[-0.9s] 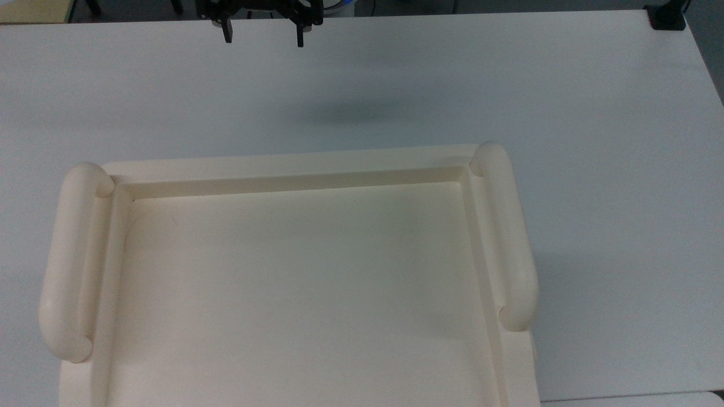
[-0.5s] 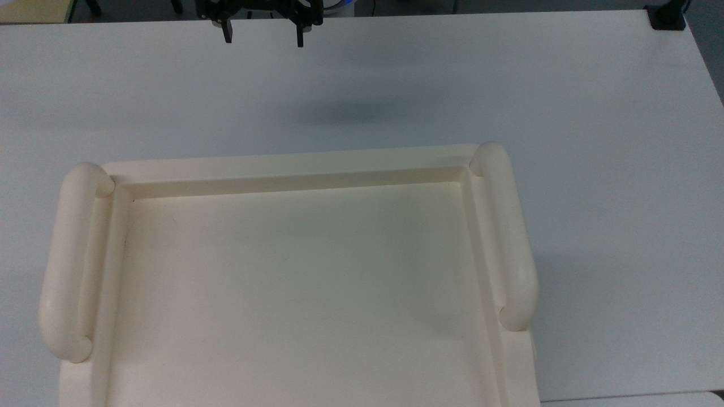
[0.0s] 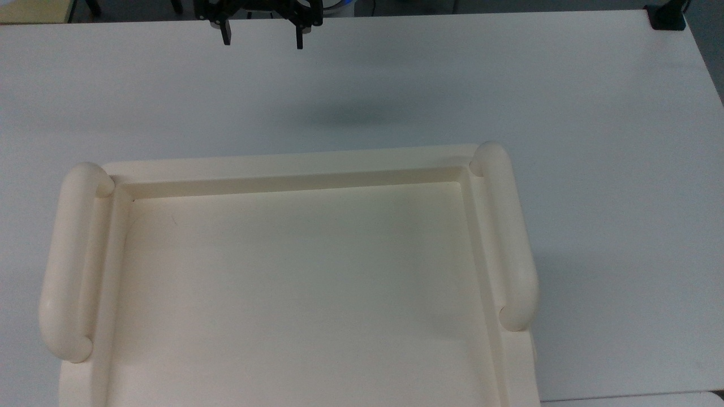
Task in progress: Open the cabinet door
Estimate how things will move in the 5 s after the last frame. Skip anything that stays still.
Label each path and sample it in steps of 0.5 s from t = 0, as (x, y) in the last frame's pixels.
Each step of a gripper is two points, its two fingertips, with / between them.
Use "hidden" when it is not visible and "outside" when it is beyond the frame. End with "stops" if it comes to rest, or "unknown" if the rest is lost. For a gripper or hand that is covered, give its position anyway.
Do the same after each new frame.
gripper: (234, 42)/(299, 46) (263, 73)/(332, 70) (320, 120)/(395, 112) (329, 162)/(408, 153) (364, 177)/(439, 167) (366, 190)/(423, 185) (381, 190)/(430, 186) (388, 195)/(427, 192) (405, 198)/(416, 197) (403, 190)/(414, 189) (366, 108)/(398, 108)

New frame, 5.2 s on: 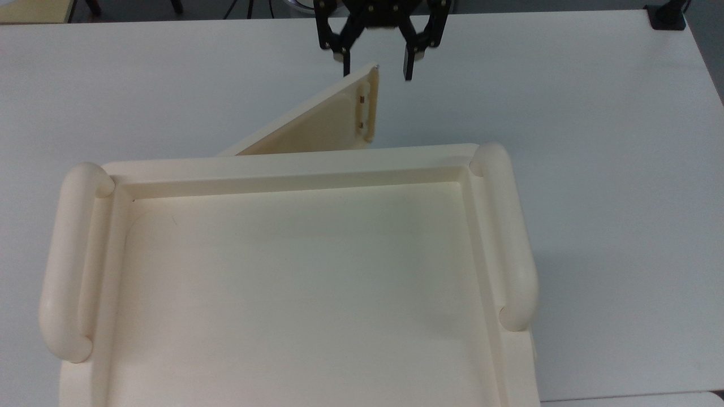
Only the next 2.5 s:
cream cabinet door: (282, 156) (262, 139) (248, 131) (229, 127) (155, 123) (198, 117)
gripper: (352, 81)/(403, 80) (315, 22)/(382, 23) (322, 36)/(391, 36) (257, 57)/(325, 62) (249, 68)/(317, 72) (252, 60)/(317, 63)

